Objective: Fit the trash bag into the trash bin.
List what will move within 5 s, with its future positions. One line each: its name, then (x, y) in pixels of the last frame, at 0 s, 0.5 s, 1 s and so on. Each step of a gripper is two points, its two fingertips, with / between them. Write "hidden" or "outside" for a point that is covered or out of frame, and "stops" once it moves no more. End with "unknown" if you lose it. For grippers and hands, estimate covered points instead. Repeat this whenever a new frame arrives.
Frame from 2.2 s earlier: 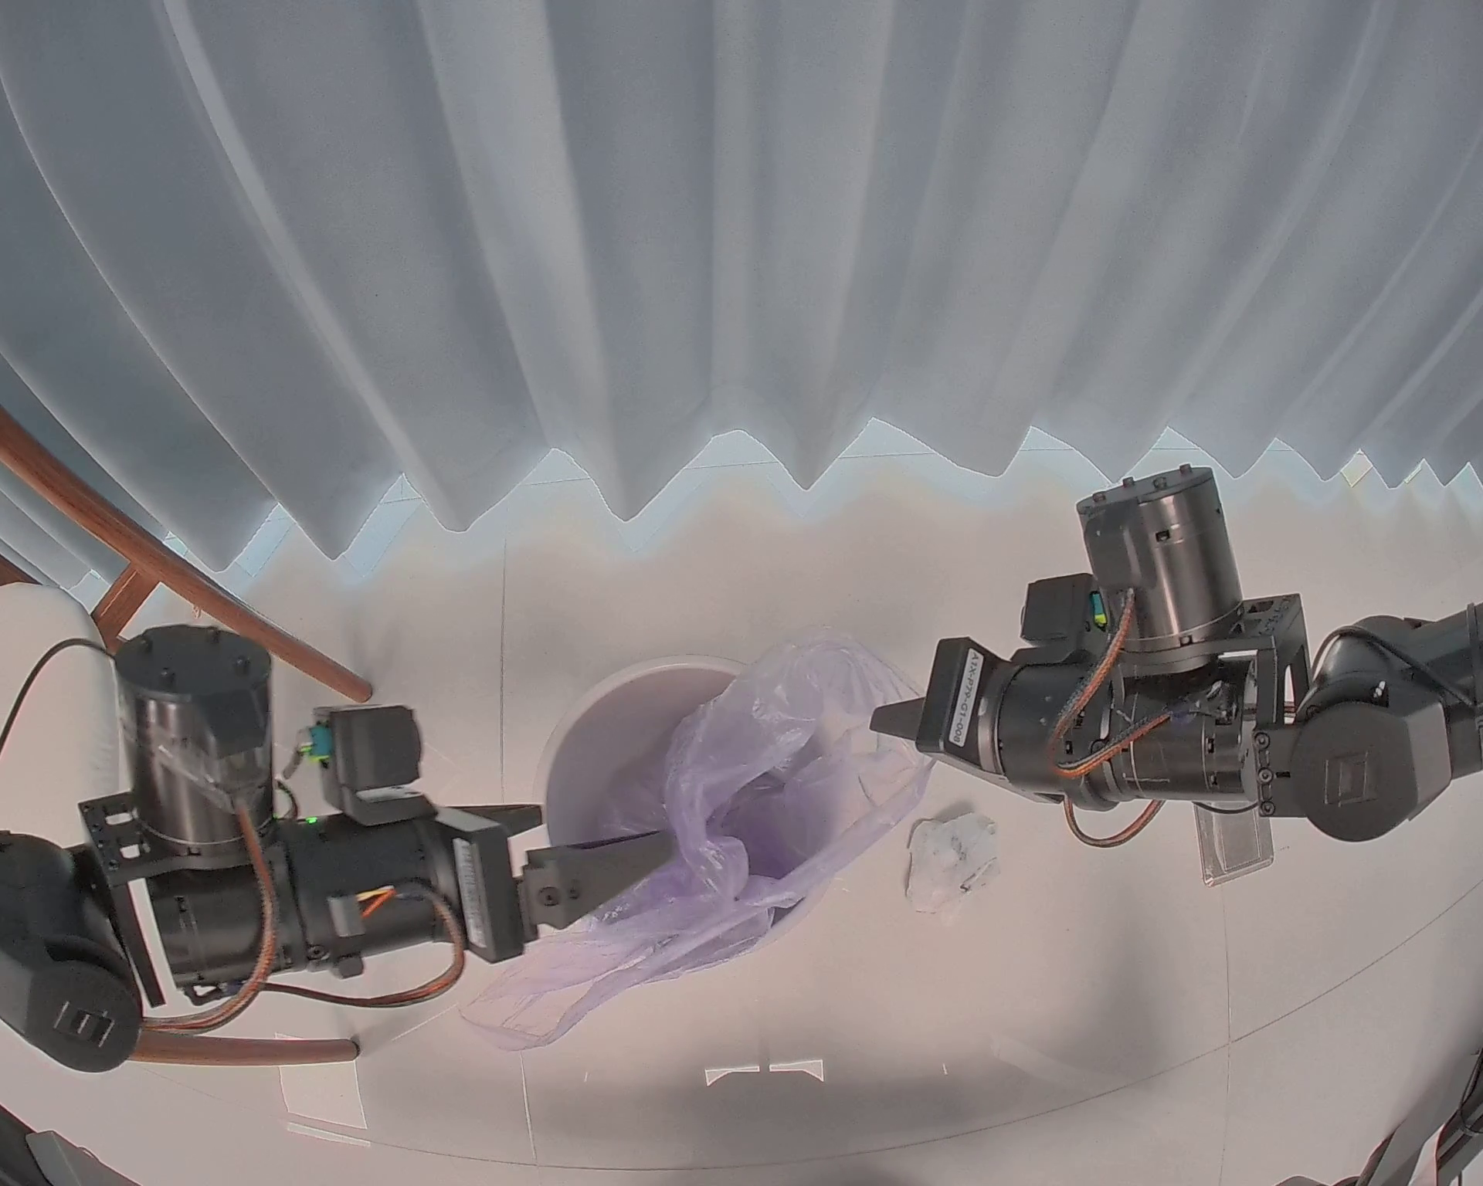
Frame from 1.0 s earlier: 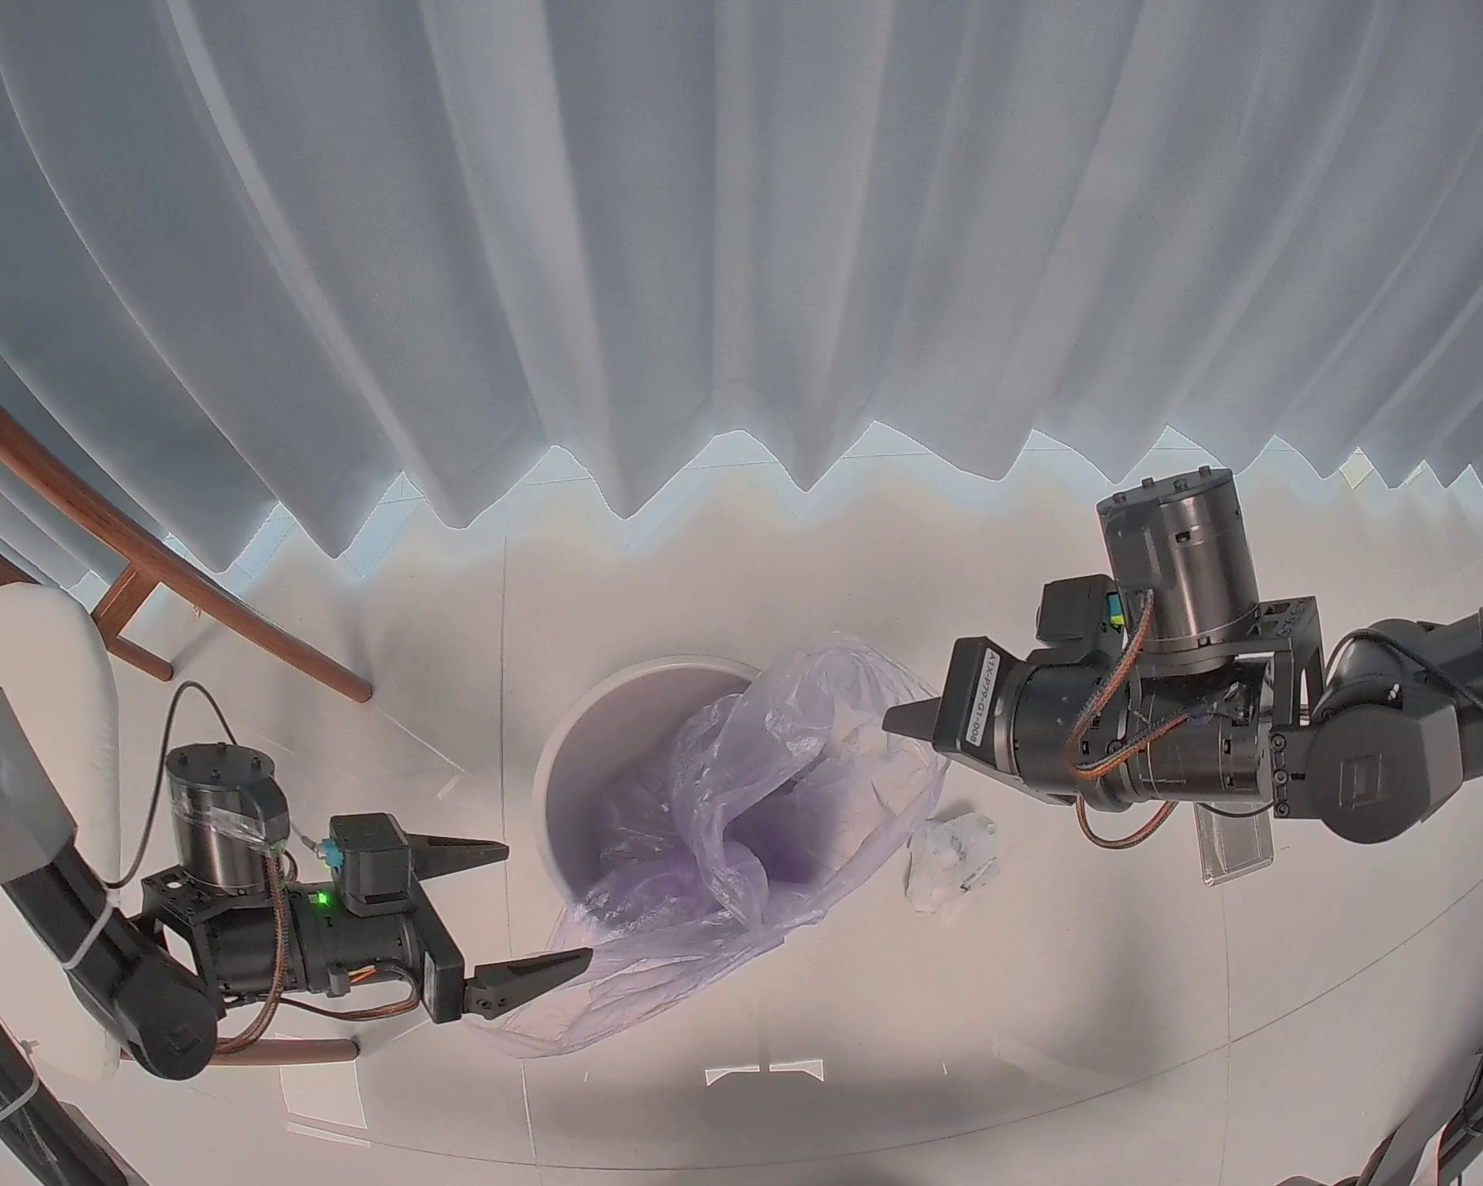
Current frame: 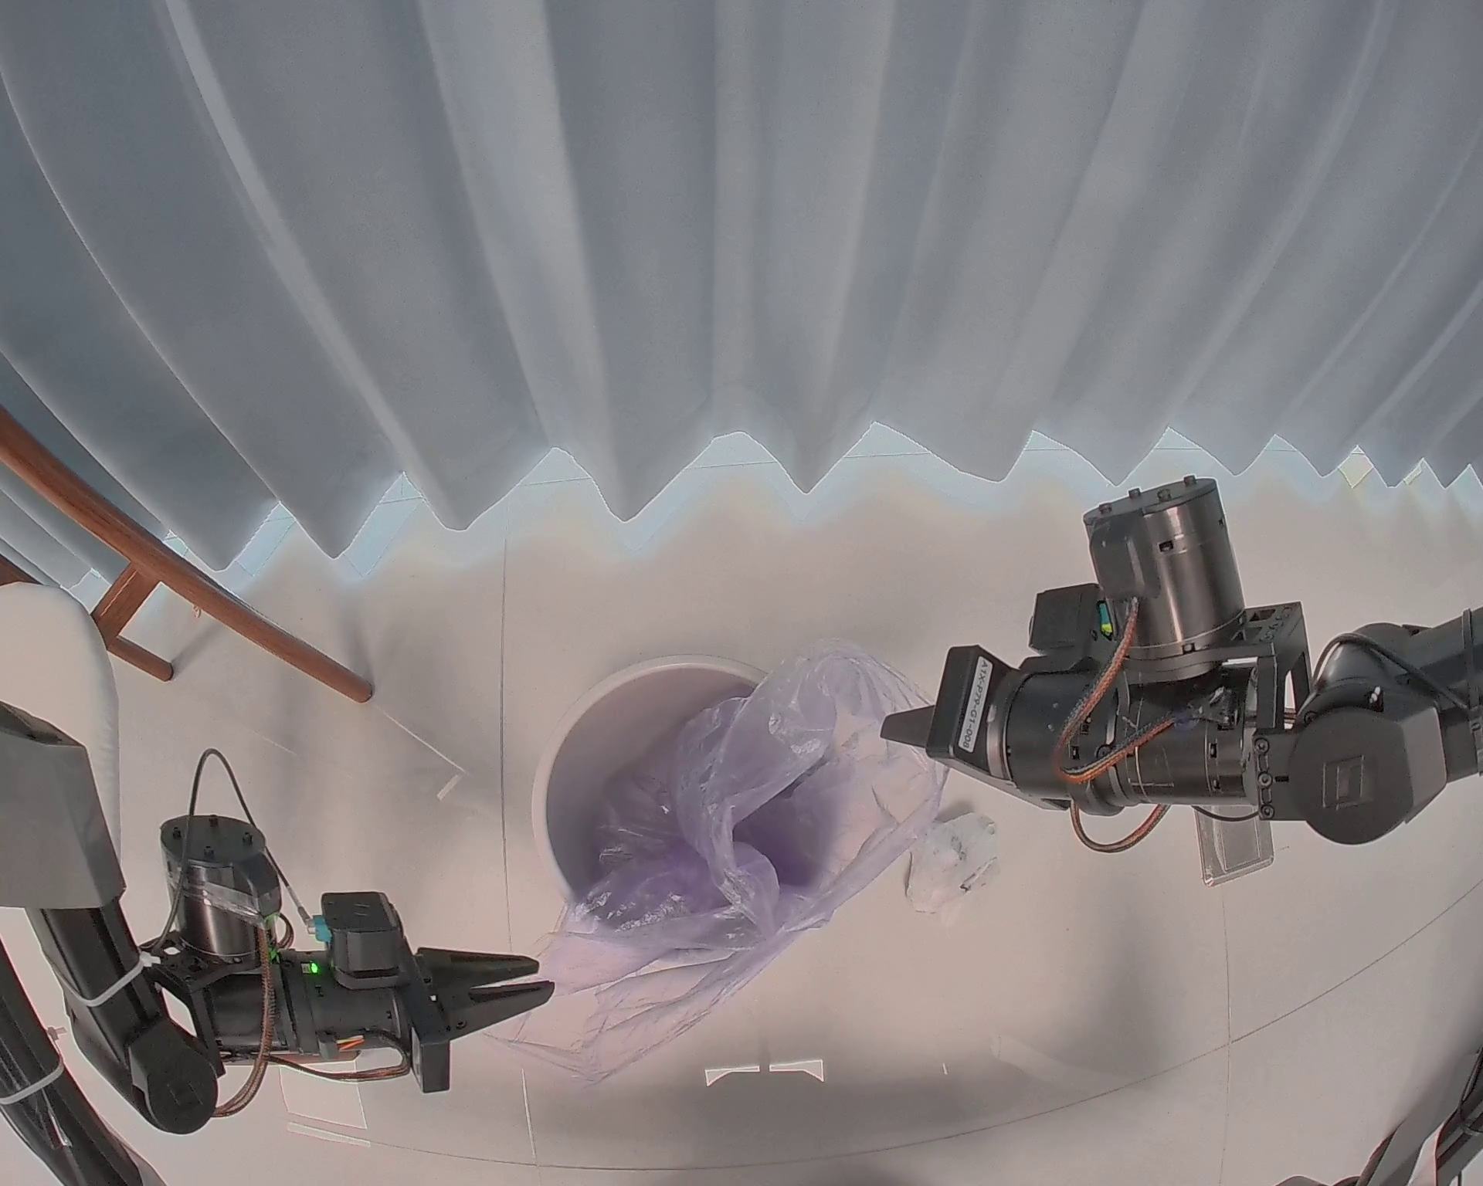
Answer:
purple trash bag: (732, 855) (730, 858) (731, 855) (723, 849) (667, 818) (660, 834) (681, 823) (689, 750) (678, 694) (665, 684) (668, 729)
robot's left gripper: (533, 965)/(547, 988) (519, 901)/(589, 1011) (577, 877)/(632, 959) (590, 889)/(594, 890) (523, 798)/(526, 796) (527, 794)/(530, 792) (539, 756)/(542, 754) (500, 655)/(504, 651) (493, 617)/(496, 613) (466, 647)/(470, 644) (475, 722)/(479, 719)
robot's right gripper: (892, 737)/(899, 740) (890, 742)/(896, 745) (892, 738)/(899, 741) (893, 720)/(899, 722) (836, 645)/(842, 648) (790, 686)/(796, 688) (817, 688)/(823, 691) (861, 584)/(866, 586) (860, 539)/(865, 541) (879, 571)/(884, 574) (886, 641)/(891, 643)

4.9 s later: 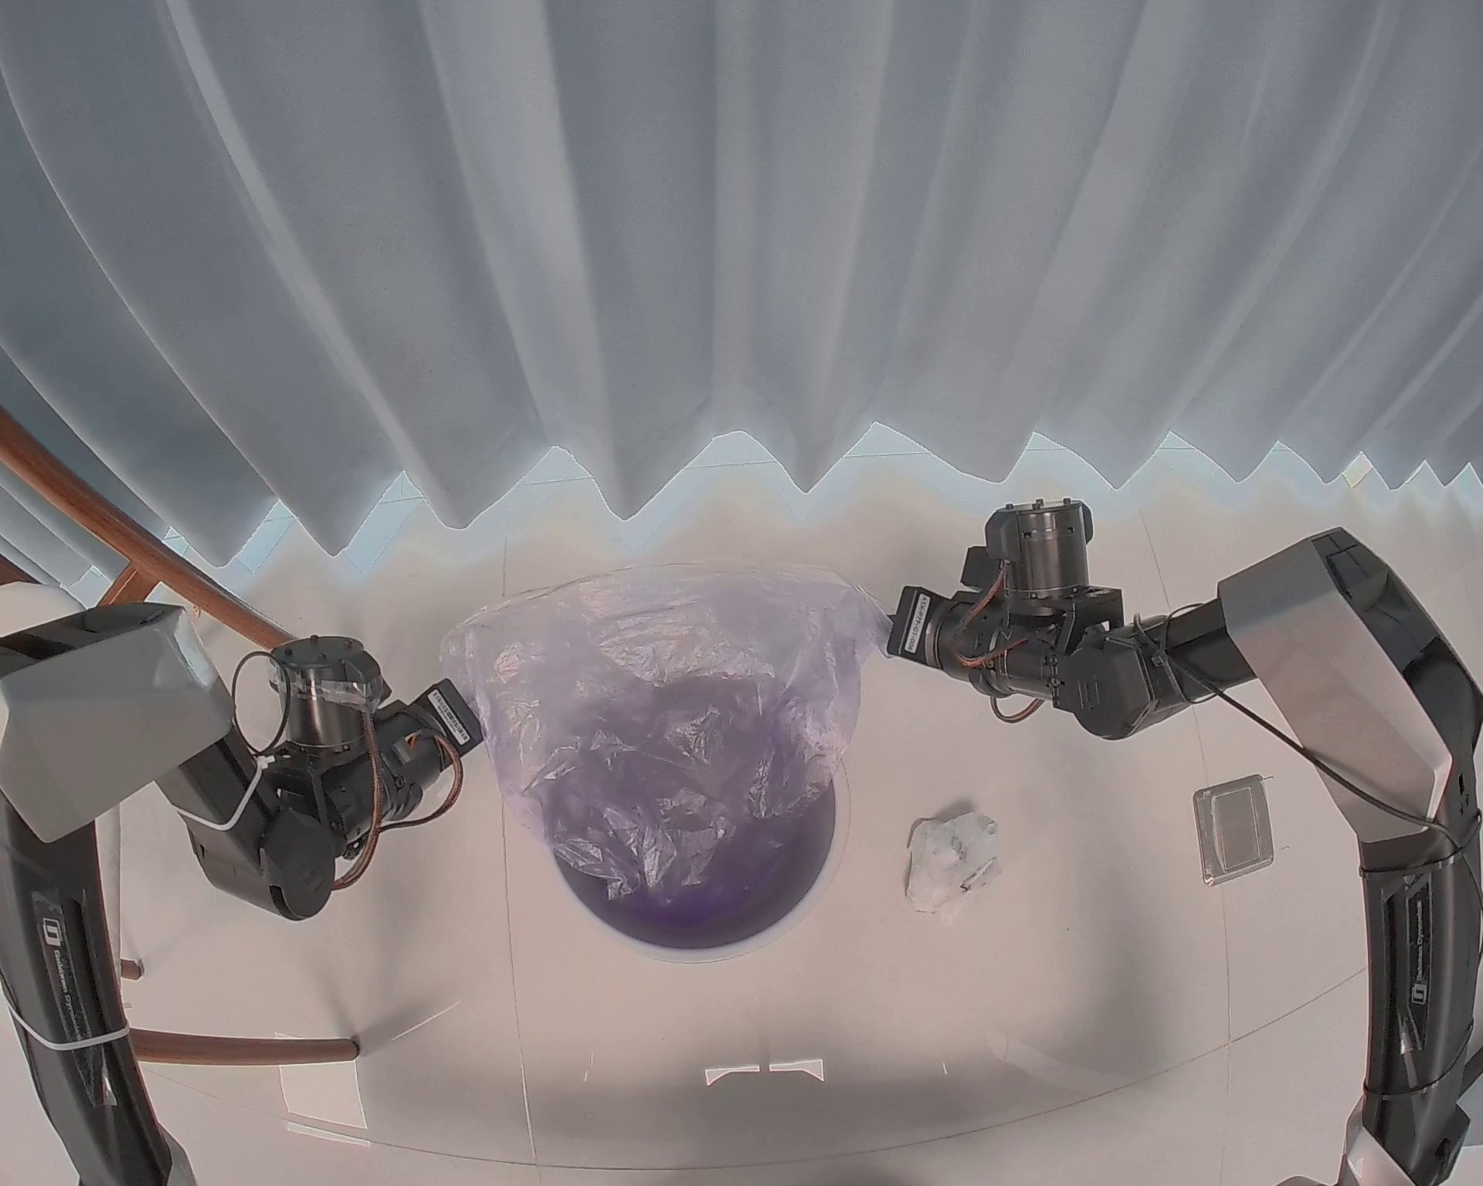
purple trash bag: (665, 723) (679, 755) (683, 760) (681, 761) (680, 768) (681, 770) (684, 766) (687, 763) (691, 762) (698, 762) (703, 764)
robot's left gripper: (474, 707)/(478, 704) (463, 762)/(466, 760) (461, 791)/(465, 789) (448, 779)/(462, 771) (445, 844)/(532, 827) (486, 862)/(587, 889) (459, 739)/(558, 753) (461, 586)/(555, 583) (578, 623)/(660, 658) (644, 703)/(656, 710) (700, 845)/(705, 849)
robot's right gripper: (883, 632)/(888, 633) (897, 672)/(902, 674) (909, 681)/(926, 686) (923, 611)/(985, 694) (752, 669)/(847, 772) (690, 677)/(821, 753) (701, 688)/(828, 754) (817, 797)/(939, 860) (939, 828)/(1038, 895) (970, 841)/(1063, 905) (912, 741)/(1018, 830)

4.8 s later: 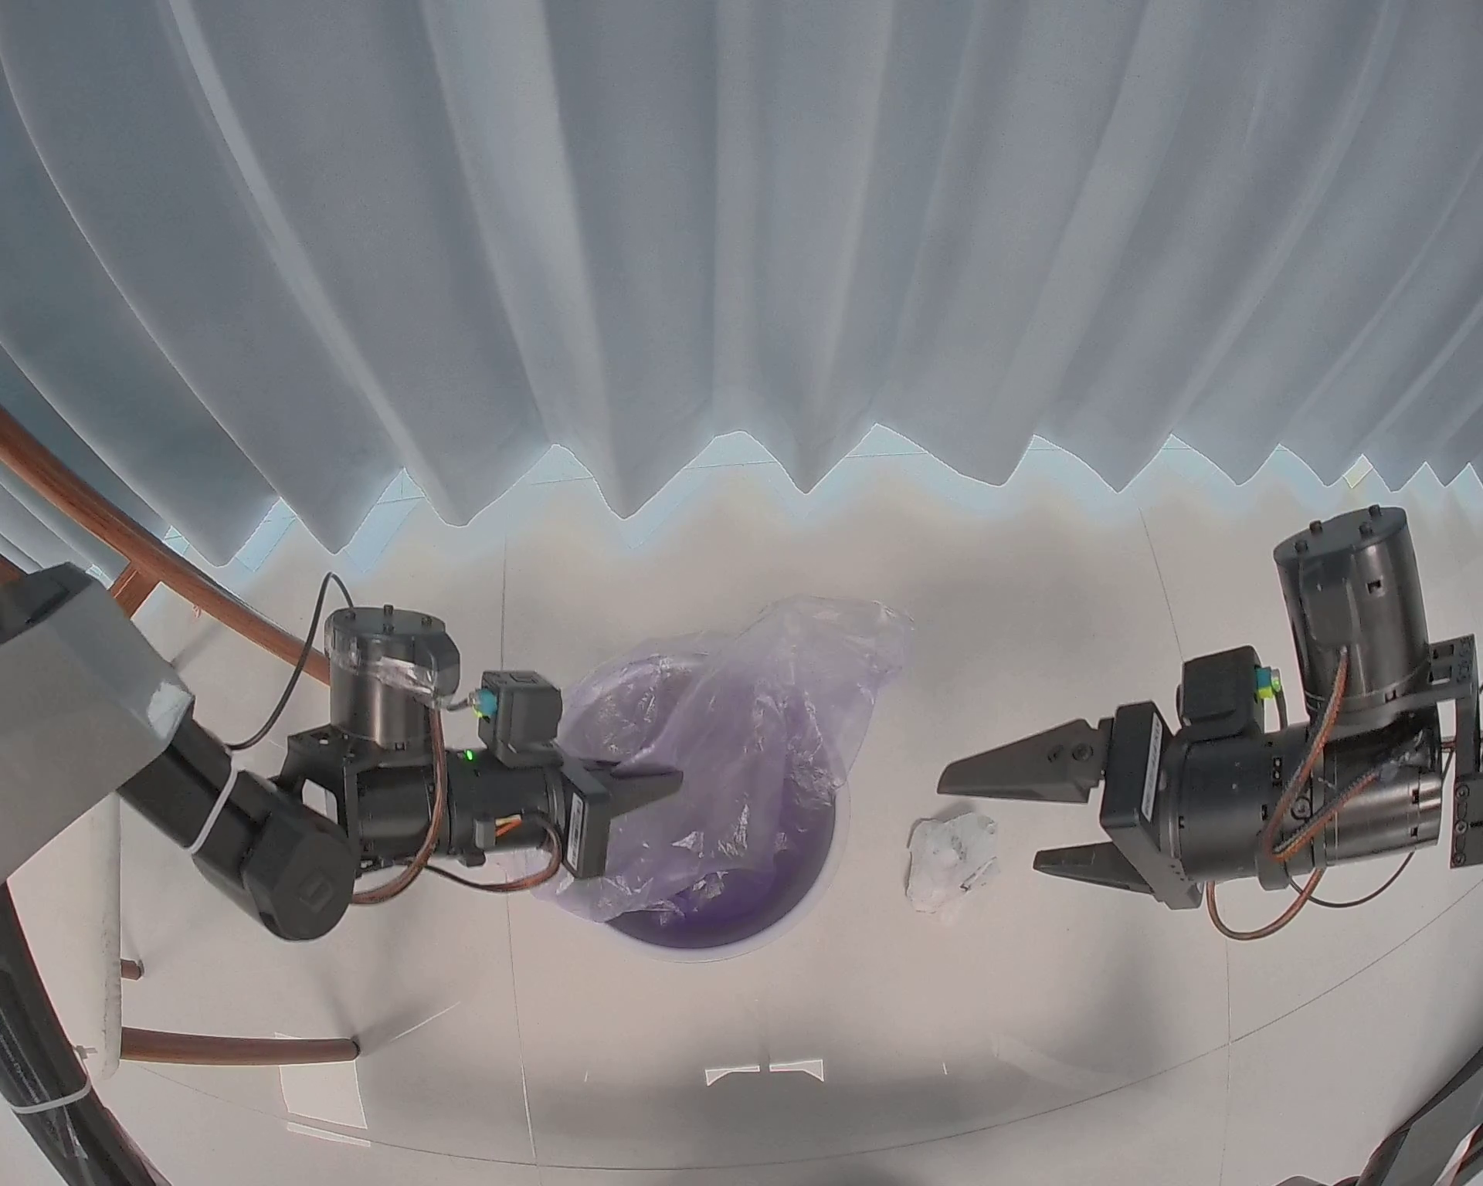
purple trash bag: (707, 762) (698, 768) (694, 770) (693, 775) (690, 786) (688, 792) (686, 799) (695, 817) (703, 831) stops
robot's left gripper: (675, 780)/(680, 783) (708, 898)/(712, 903) (711, 908)/(715, 914) (629, 837)/(734, 917) (471, 834)/(521, 743) (468, 979)/(532, 885) (560, 953)/(602, 898) (535, 1036)/(540, 1034) (541, 1016)/(546, 1014) (553, 1011)/(558, 1009) (550, 1025)/(555, 1023)
robot's right gripper: (949, 785)/(1043, 863) (841, 721)/(968, 804) (794, 814)/(841, 830) (821, 842)/(829, 844) (831, 864)/(839, 866) (820, 877)/(828, 880) (827, 887)/(835, 889) (853, 940)/(860, 942) (879, 964)/(885, 966) (861, 940)/(867, 943) (828, 897)/(928, 956)

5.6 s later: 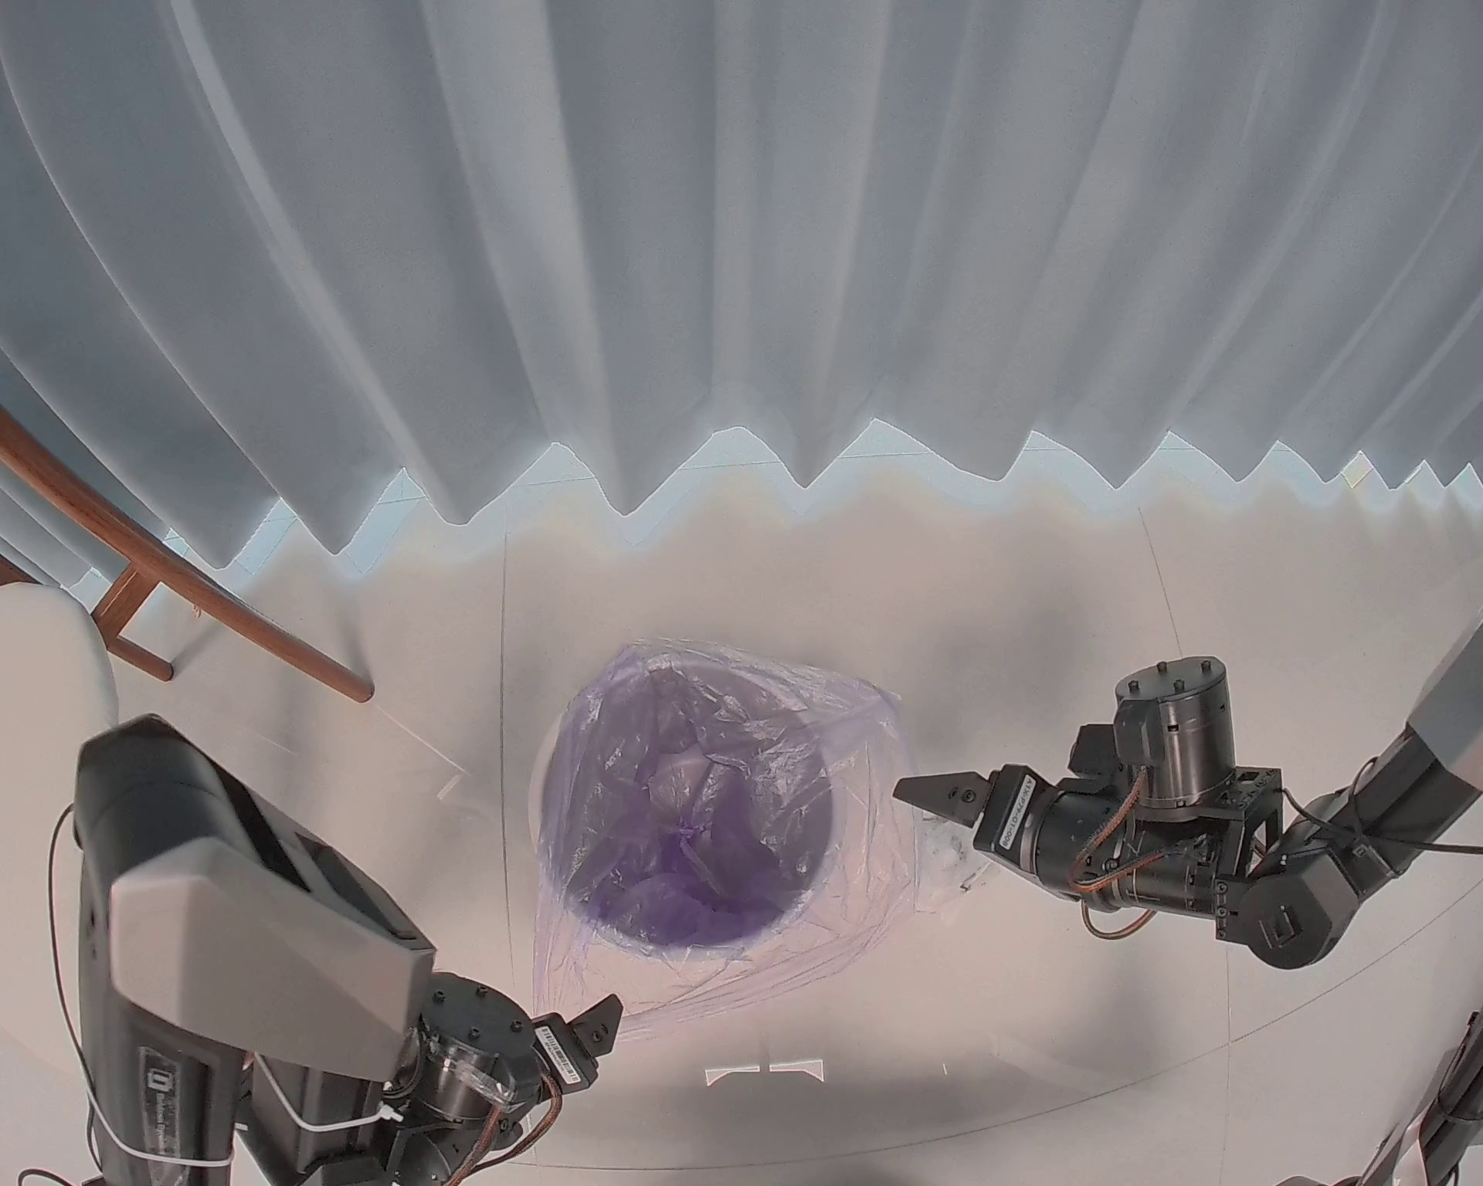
purple trash bag: (714, 829) (711, 836) (711, 841) (713, 841) (715, 841) (713, 841) (700, 841) (694, 813) (691, 799) (697, 825) (688, 873)
round trash bin: (686, 806) (686, 806) (686, 806) (686, 806) (686, 806) (686, 806) (686, 806) (686, 806) (686, 807) (686, 818) (679, 845)
robot's left gripper: (509, 1036)/(611, 1004) (461, 911)/(564, 881) (471, 848)/(577, 859) (540, 799)/(647, 810) (537, 778)/(647, 789) (581, 785)/(634, 790) (540, 773)/(546, 773) (484, 737)/(489, 737) (477, 738)/(482, 738) (497, 805)/(502, 805) (496, 861)/(501, 861)
robot's right gripper: (904, 795)/(988, 844) (897, 798)/(929, 813) (909, 823)/(914, 825) (918, 831)/(923, 833) (920, 834)/(925, 836) (923, 838)/(928, 840) (927, 832)/(932, 834) (931, 800)/(935, 803) (931, 759)/(935, 762) (929, 810)/(933, 812) (911, 859)/(915, 861)

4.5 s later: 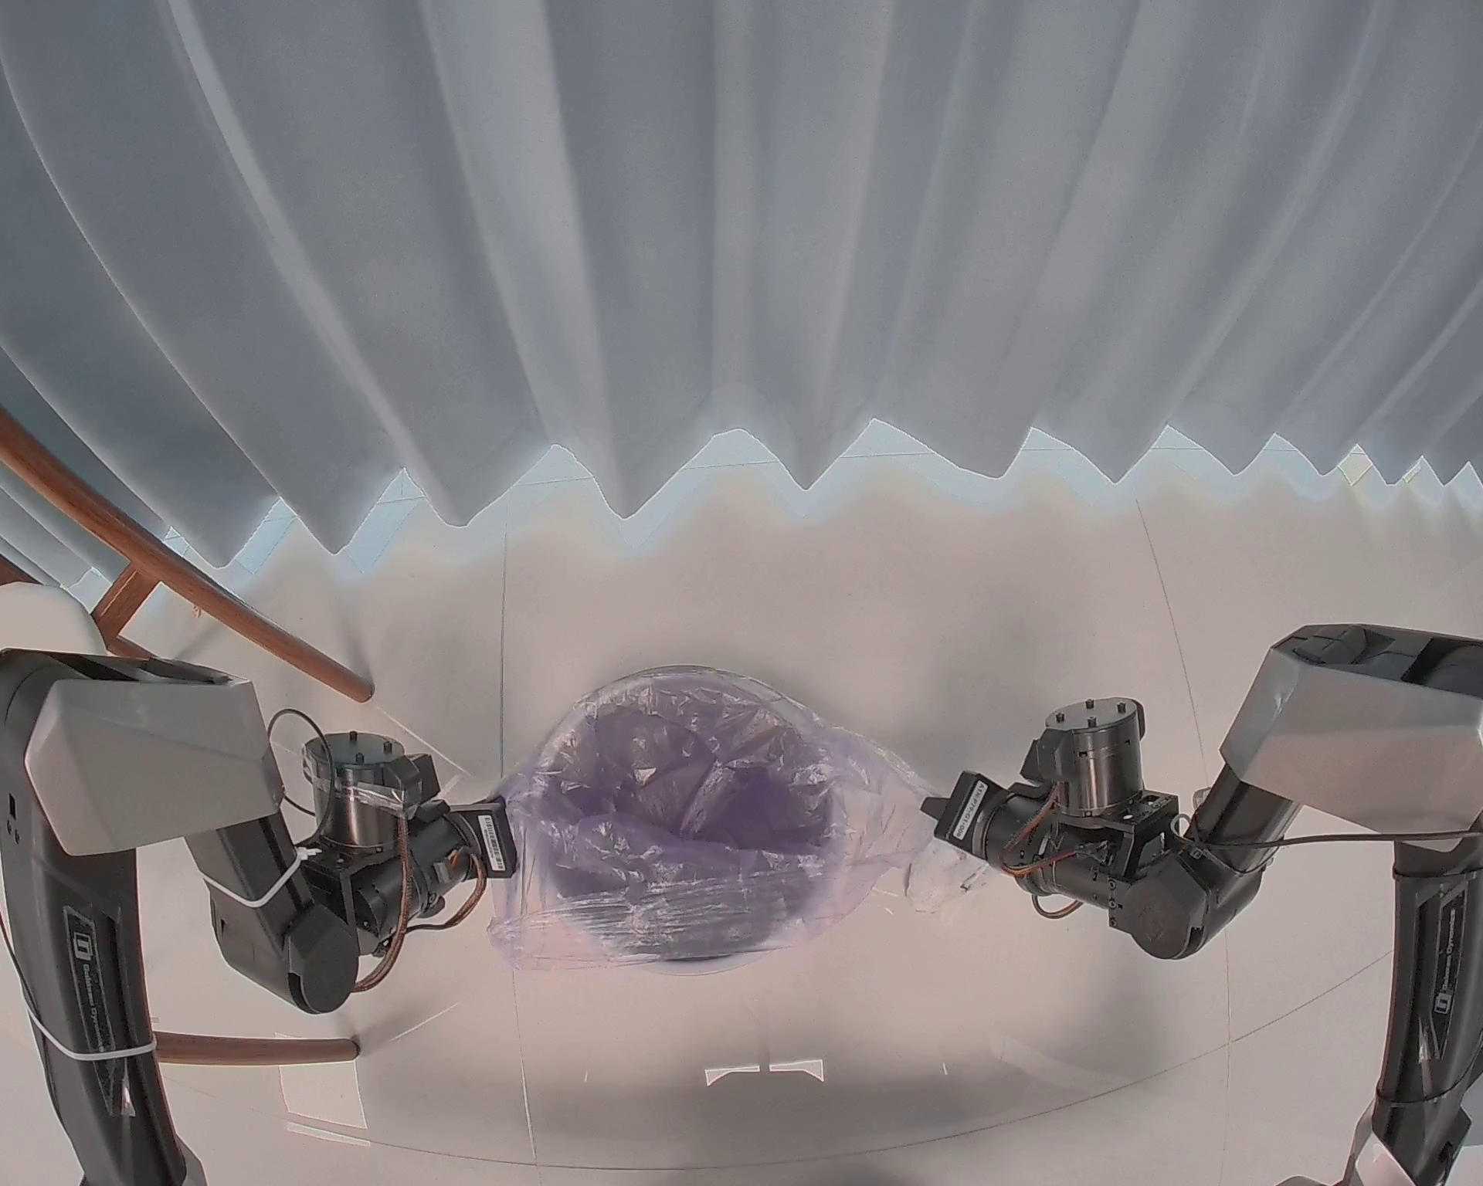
purple trash bag: (697, 825) (688, 873) (690, 899) (707, 880) (718, 811) (718, 748) (714, 744) (694, 774) (704, 762) stops
round trash bin: (686, 818) (679, 845) (679, 871) (690, 852) (700, 781) (700, 720) stops
robot's left gripper: (497, 805)/(502, 805) (496, 861)/(501, 861) (482, 874)/(503, 875) (388, 859)/(488, 855) (371, 819)/(464, 800) (358, 783)/(420, 732) (363, 773)/(418, 720) (431, 827)/(500, 792) (425, 828)/(496, 790) (423, 860)/(503, 824) (435, 871)/(509, 832)
robot's right gripper: (929, 810)/(933, 812) (911, 859)/(915, 861) (903, 846)/(981, 890) (874, 917)/(952, 971) (772, 907)/(853, 971) (681, 818)/(760, 917) (744, 840)/(755, 856) (726, 1002)/(732, 1005) (758, 955)/(764, 958) (729, 907)/(801, 936) (752, 851)/(848, 927)

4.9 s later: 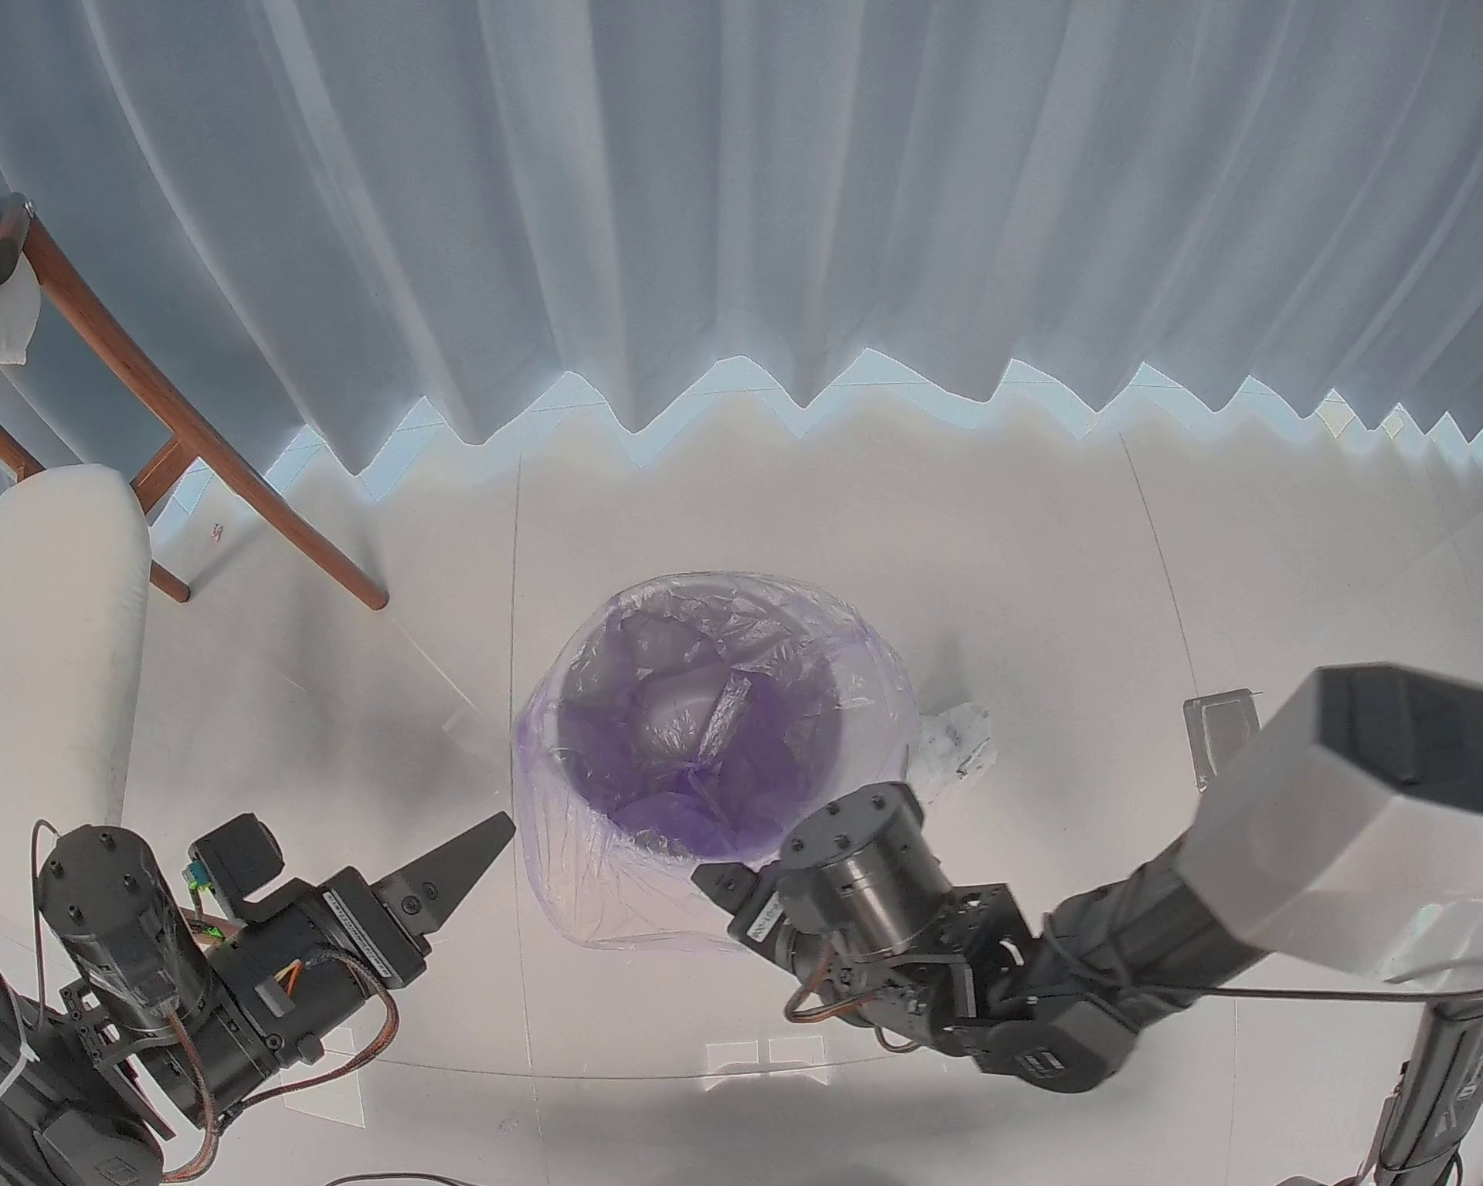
robot's left gripper: (429, 866)/(505, 828) (452, 893)/(527, 852) (448, 899)/(523, 854) (449, 904)/(525, 858) (441, 902)/(518, 854) (438, 898)/(514, 849) (443, 877)/(532, 864) (483, 849)/(564, 843) (511, 861)/(528, 859) (520, 845)/(524, 845) (532, 829)/(536, 828)
robot's right gripper: (709, 879)/(811, 947) (926, 689)/(979, 781) (915, 681)/(966, 764) (920, 765)/(925, 772) (909, 779)/(912, 782) (873, 762)/(938, 811) (984, 754)/(1038, 840) (1057, 744)/(1096, 841) (1058, 751)/(1098, 847) (1059, 761)/(1100, 856) (1063, 773)/(1105, 865)

